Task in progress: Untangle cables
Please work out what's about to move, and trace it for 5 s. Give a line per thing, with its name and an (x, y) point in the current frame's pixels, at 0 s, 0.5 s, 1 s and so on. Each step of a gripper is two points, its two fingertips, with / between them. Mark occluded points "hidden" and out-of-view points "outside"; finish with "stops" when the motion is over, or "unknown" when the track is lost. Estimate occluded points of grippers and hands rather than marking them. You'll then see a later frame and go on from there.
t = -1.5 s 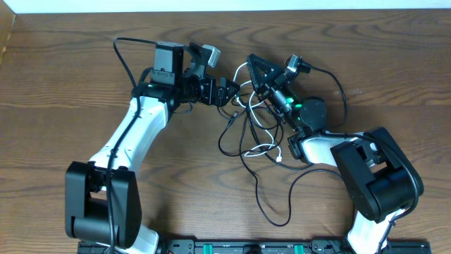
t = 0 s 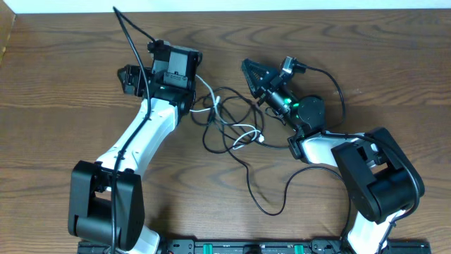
white cable: (221, 115) (216, 118) (213, 118) (211, 118) (211, 117) (209, 116) (207, 114) (208, 114) (209, 113) (217, 115) (228, 117)
black cable: (252, 139) (242, 137) (238, 137) stops
robot's left gripper: (121, 73)/(148, 76) (107, 61)/(133, 62) (110, 43)/(144, 43) (171, 69)/(193, 79) (195, 78)/(210, 85) (141, 92)/(171, 95) (140, 97)/(173, 98) (143, 100)/(179, 102) stops
robot's right gripper: (245, 63)/(244, 64) (239, 77)/(239, 80) (235, 88)/(237, 93) (234, 86)/(237, 95) (232, 87)/(236, 97) (225, 99)/(236, 104) (222, 117)/(236, 111) (212, 129)/(227, 119) (221, 118)/(222, 118) (237, 96)/(237, 96) (312, 64)/(312, 64)

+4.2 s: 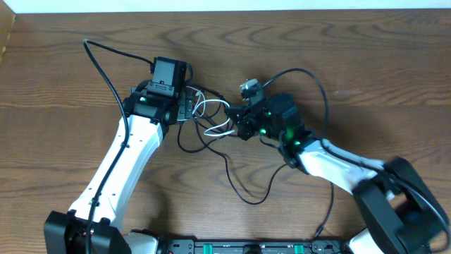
white cable: (210, 113) (223, 116) (228, 117) (228, 117) (227, 117) (226, 117) (226, 117) (226, 117) (226, 117) (226, 115) (230, 112)
robot's right gripper: (226, 110)/(226, 110) (266, 73)/(266, 73) (309, 80)/(318, 77) (259, 108)/(284, 106) (242, 118)/(264, 128) (229, 109)/(249, 125) (230, 102)/(246, 119) (235, 105)/(245, 117) (234, 107)/(243, 116) (240, 111)/(240, 111) (245, 102)/(245, 102)

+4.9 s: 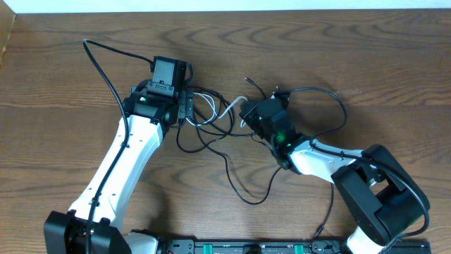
white cable: (224, 112) (245, 112) (266, 111) (284, 113) (287, 123) (288, 127) stops
black cable: (236, 136) (241, 136) (247, 135) (253, 135) (265, 135) stops
robot's left gripper: (143, 98)/(179, 100) (143, 98)/(179, 100) (143, 98)/(179, 100) (143, 98)/(179, 100) (143, 98)/(179, 100) (143, 98)/(179, 100) (143, 98)/(179, 100) (150, 100)/(186, 103) (192, 122)/(225, 126) (211, 131)/(243, 132) (216, 127)/(246, 121)
robot's right gripper: (243, 104)/(243, 104) (265, 90)/(265, 90) (332, 72)/(332, 72) (438, 96)/(438, 96) (422, 103)/(425, 116) (383, 101)/(398, 127) (322, 105)/(345, 120) (312, 109)/(337, 122) stops

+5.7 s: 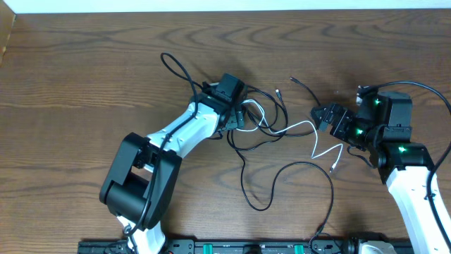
white cable: (288, 130) (277, 132) (266, 134) (256, 135) (248, 134) (239, 132) (234, 137) (232, 139) stops
black cable: (268, 135) (262, 136) (257, 136) (251, 137) (246, 138) (241, 139) stops
robot's left gripper: (202, 124)/(233, 119) (192, 123)/(222, 119) (205, 120)/(206, 120) (180, 115)/(181, 115) (178, 90)/(179, 90) (195, 76)/(196, 76) (218, 80)/(219, 81) (176, 107)/(202, 109) (150, 120)/(176, 116) (160, 147)/(187, 143) (162, 147)/(192, 142)
robot's right gripper: (313, 110)/(338, 124) (313, 111)/(338, 124) (313, 111)/(338, 124) (313, 111)/(338, 124) (313, 111)/(338, 124) (301, 108)/(324, 115) (273, 118)/(295, 111) (274, 119)/(296, 112) (276, 118)/(300, 112) stops

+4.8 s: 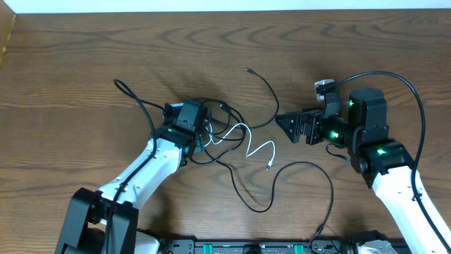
white cable: (230, 139) (230, 139) (230, 140) (230, 141) (226, 139) (208, 144) (201, 150) stops
black cable: (239, 140) (239, 140) (239, 140) (239, 140) (235, 141) (221, 149) (215, 152) stops
robot's left gripper: (164, 144)/(191, 139) (160, 146)/(192, 140) (166, 143)/(182, 141) (173, 142)/(174, 142) (144, 122)/(145, 121) (137, 105)/(138, 105) (174, 90)/(175, 89) (169, 110)/(172, 109) (131, 142)/(157, 133) (128, 163)/(156, 154) (136, 167)/(162, 162)
robot's right gripper: (277, 118)/(301, 113) (277, 118)/(301, 113) (277, 118)/(301, 113) (277, 118)/(301, 113) (277, 117)/(302, 112) (277, 117)/(302, 112) (270, 118)/(293, 110) (261, 124)/(283, 112) (262, 123)/(285, 112) stops

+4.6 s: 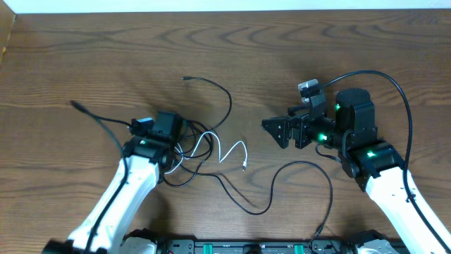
white cable: (202, 151) (202, 152) (199, 152) (197, 154) (195, 152) (185, 148) (174, 126) (167, 110) (168, 107) (169, 108) (171, 110)
black cable: (215, 152) (216, 152) (215, 151) (215, 151) (215, 151) (212, 150) (202, 137) (194, 127) stops
robot's left gripper: (132, 164)/(159, 156) (136, 167)/(162, 162) (124, 165)/(150, 159) (132, 163)/(133, 163) (122, 155)/(124, 155) (104, 130)/(105, 130) (108, 79)/(109, 79) (113, 58)/(114, 58) (125, 56)/(126, 56) (129, 59)/(130, 59) (159, 67)/(160, 67)
robot's right gripper: (263, 122)/(287, 112) (263, 123)/(287, 112) (263, 123)/(287, 112) (264, 123)/(287, 112) (264, 122)/(287, 112) (264, 122)/(288, 111) (264, 122)/(288, 111) (264, 121)/(288, 111) (263, 109)/(287, 100) (254, 102)/(275, 93) (254, 100)/(275, 92)

